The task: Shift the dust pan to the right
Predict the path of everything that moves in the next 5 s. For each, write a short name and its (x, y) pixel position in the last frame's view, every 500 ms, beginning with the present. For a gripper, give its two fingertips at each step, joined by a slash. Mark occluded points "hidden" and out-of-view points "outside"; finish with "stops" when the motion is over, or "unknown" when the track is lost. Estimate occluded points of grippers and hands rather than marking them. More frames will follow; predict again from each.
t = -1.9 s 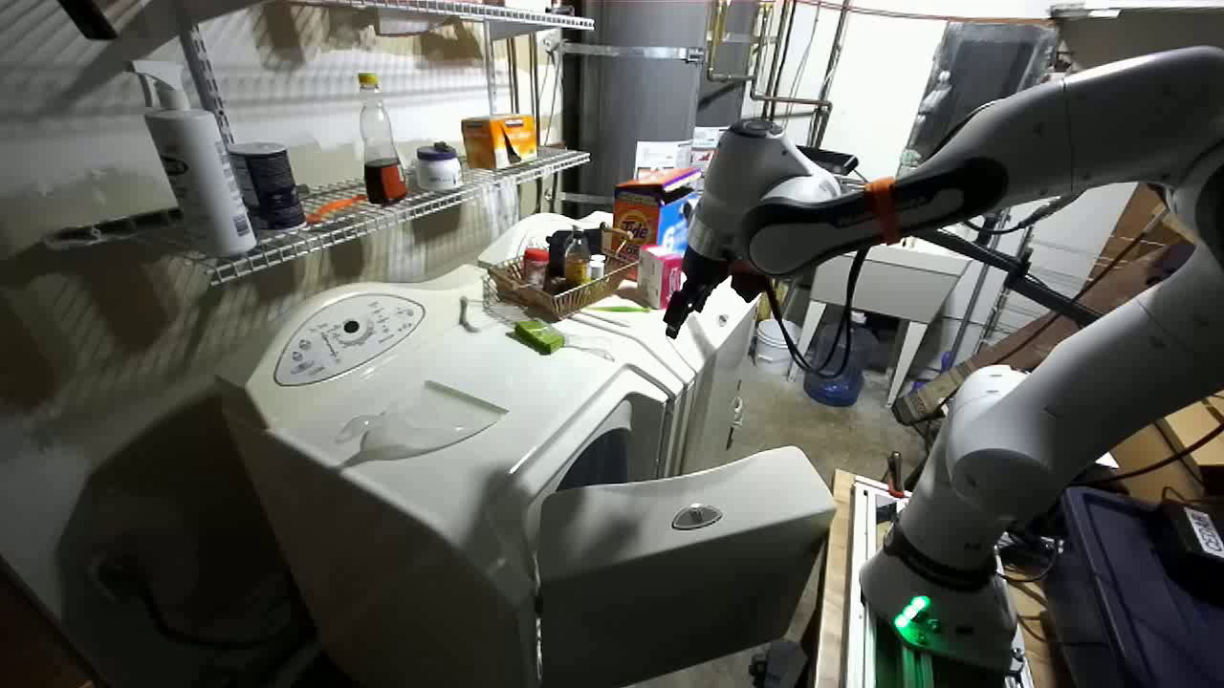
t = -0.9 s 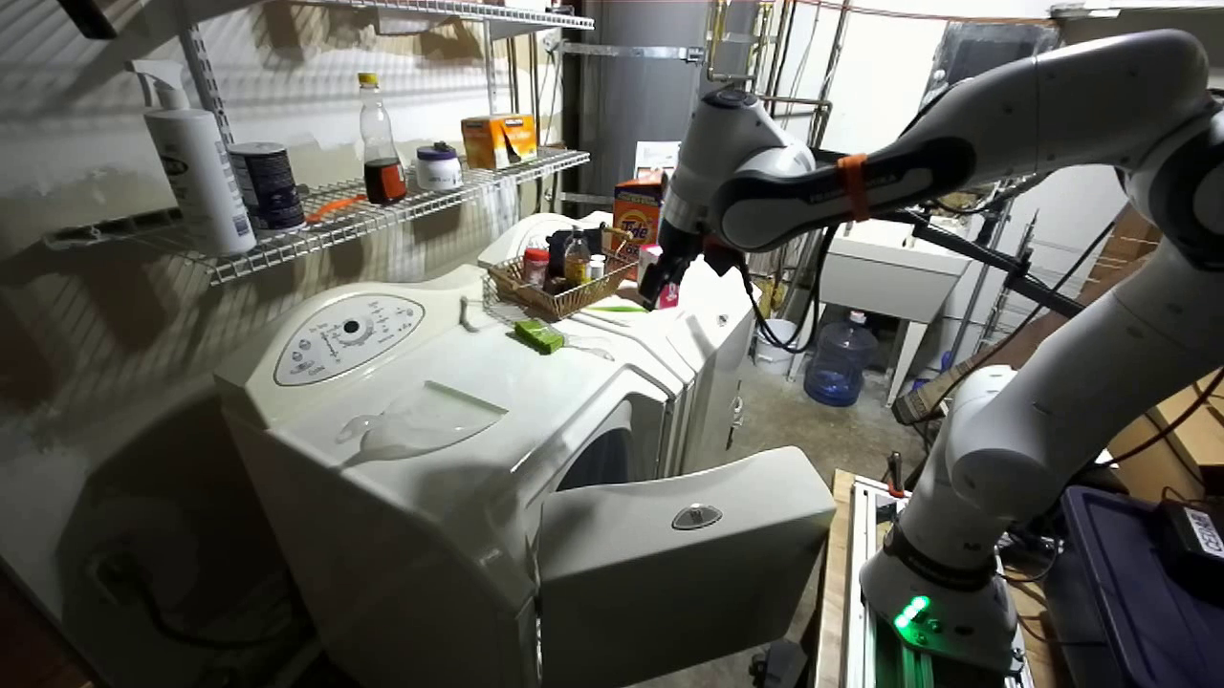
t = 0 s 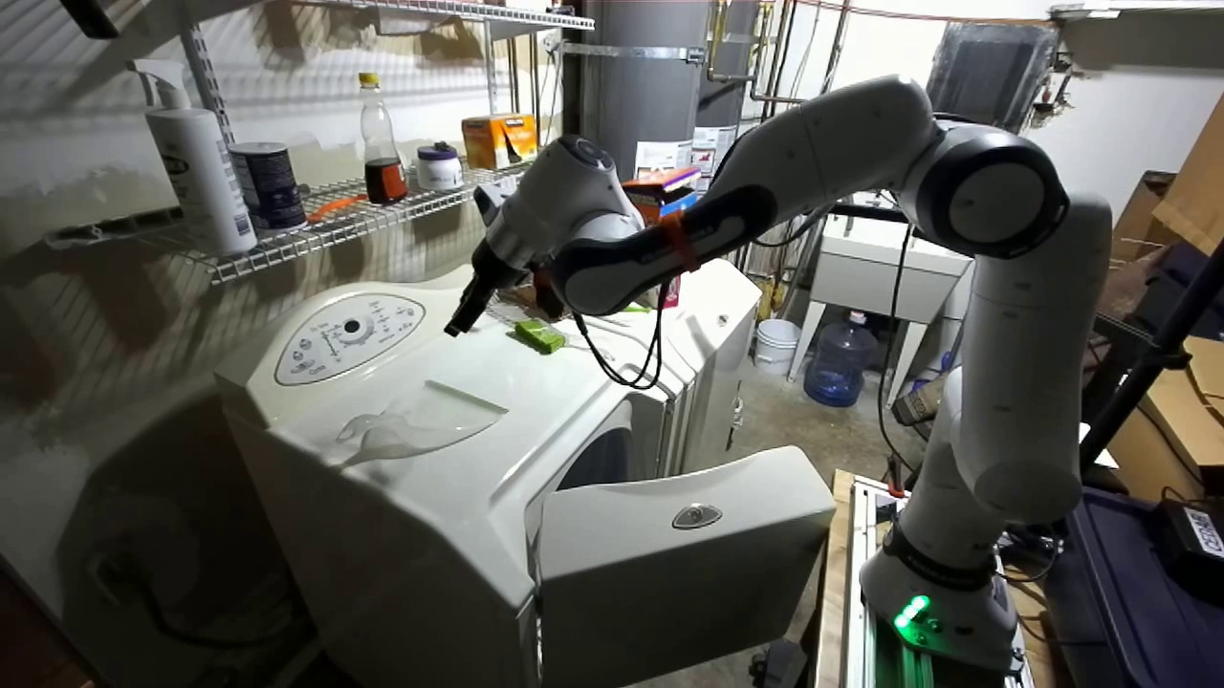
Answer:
gripper: (468, 295)/(450, 330) (471, 292)/(453, 326) (437, 306)/(426, 345) (378, 339)/(390, 380) (368, 388)/(403, 423) (365, 420)/(417, 443) (368, 401)/(417, 424) (357, 409)/(400, 437) (350, 412)/(389, 442) (355, 421)/(375, 436) (365, 414)/(382, 425)

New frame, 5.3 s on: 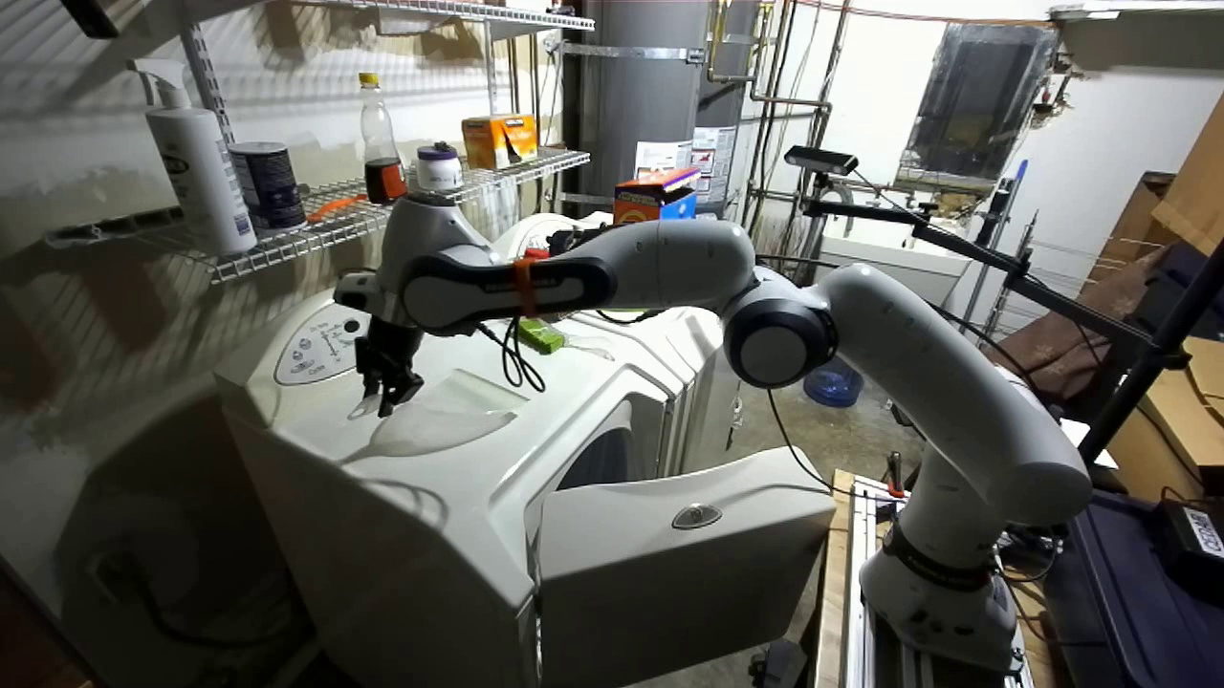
translucent dust pan with green edge: (447, 403) (477, 383) (505, 365) (518, 365) (531, 365) (556, 359) (602, 344) (613, 343) (624, 343) (630, 339) (625, 329)
gripper: (372, 400)/(385, 412) (402, 358)/(407, 371) (433, 323)/(429, 334) (435, 311)/(425, 319) (440, 307)/(429, 314) (507, 305)/(495, 313) (572, 286)/(559, 294) (608, 280)/(595, 286) (615, 283)/(601, 289) (652, 280)/(638, 285) (683, 266)/(671, 268)

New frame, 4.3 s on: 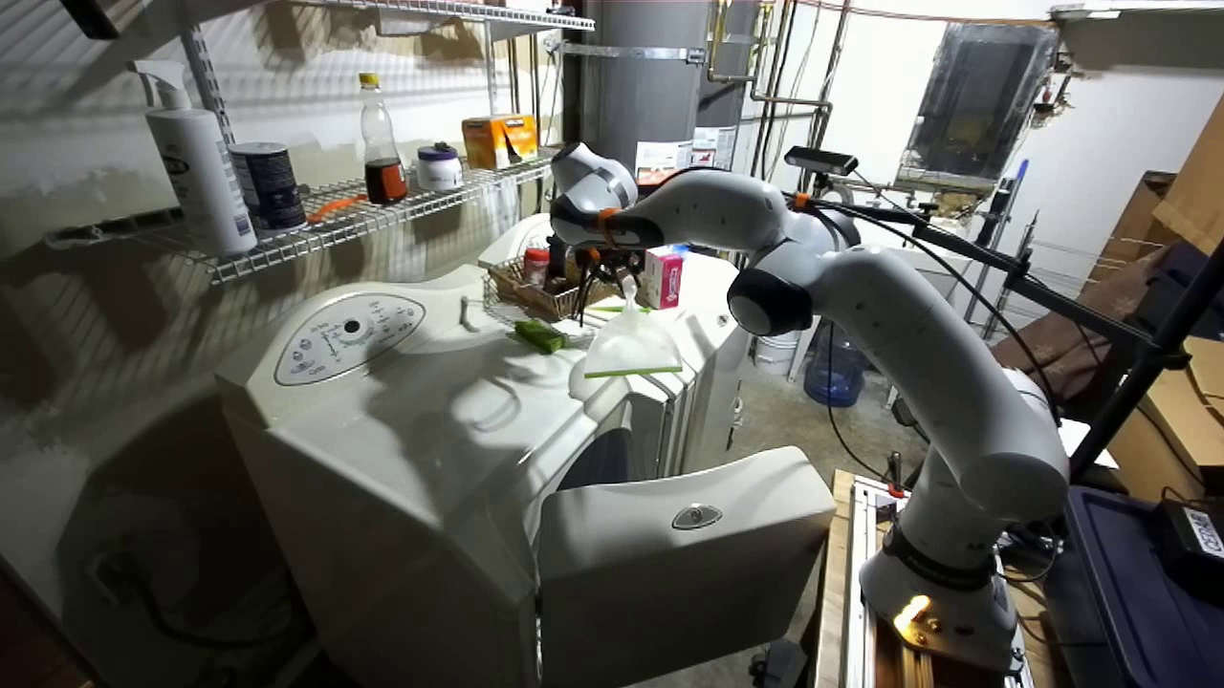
translucent dust pan with green edge: (631, 342) (627, 332) (622, 322) (622, 320) (622, 318) (619, 320) (611, 331) (607, 347) (593, 359) stops
green-bristled brush with clear handle: (555, 340) (555, 340) (555, 340) (555, 340) (555, 340) (555, 340) (554, 341) (547, 347) (534, 354) stops
gripper: (639, 284)/(625, 288) (676, 270)/(663, 273) (681, 265)/(670, 264) (674, 254)/(666, 249) (676, 249)/(667, 246) (669, 260)/(660, 256) (661, 268)/(651, 265) (658, 282)/(648, 281) (650, 299)/(641, 298) stops

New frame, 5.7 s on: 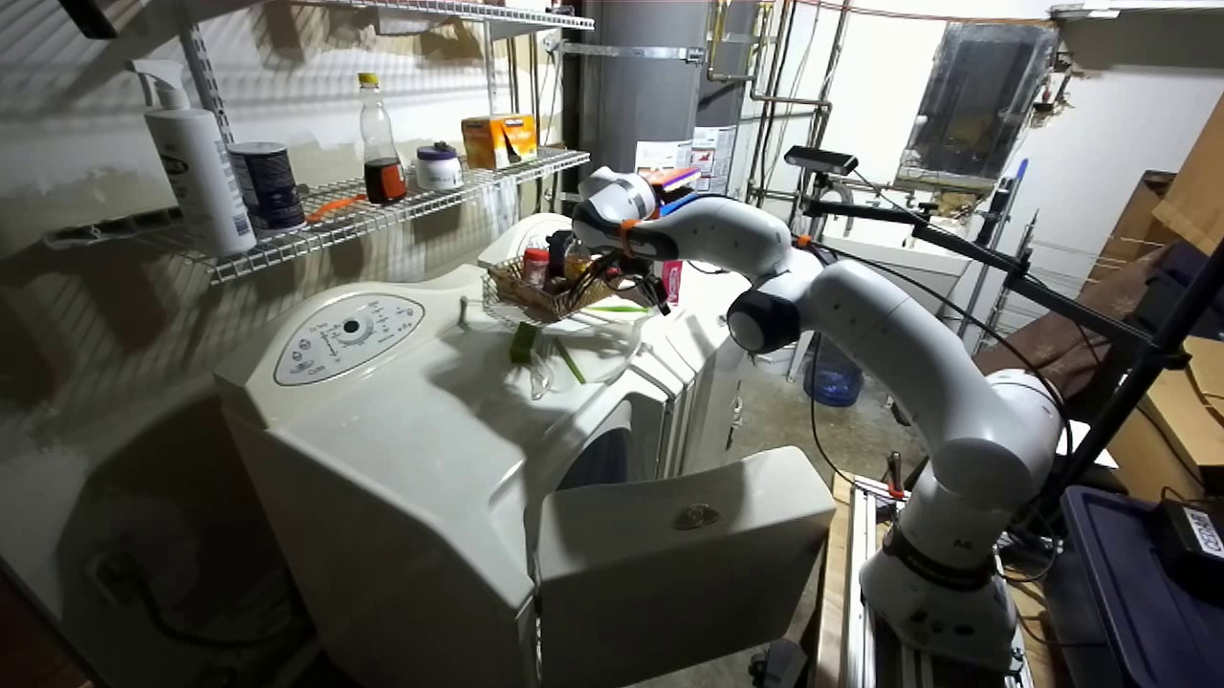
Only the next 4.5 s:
gripper: (668, 313)/(663, 310) (654, 312)/(648, 307) (658, 318)/(653, 314) (673, 318)/(668, 315) (671, 318)/(667, 315) (667, 316)/(663, 312) (657, 315)/(649, 306) (661, 298)/(647, 289) (667, 259)/(640, 258) (656, 242)/(622, 244)

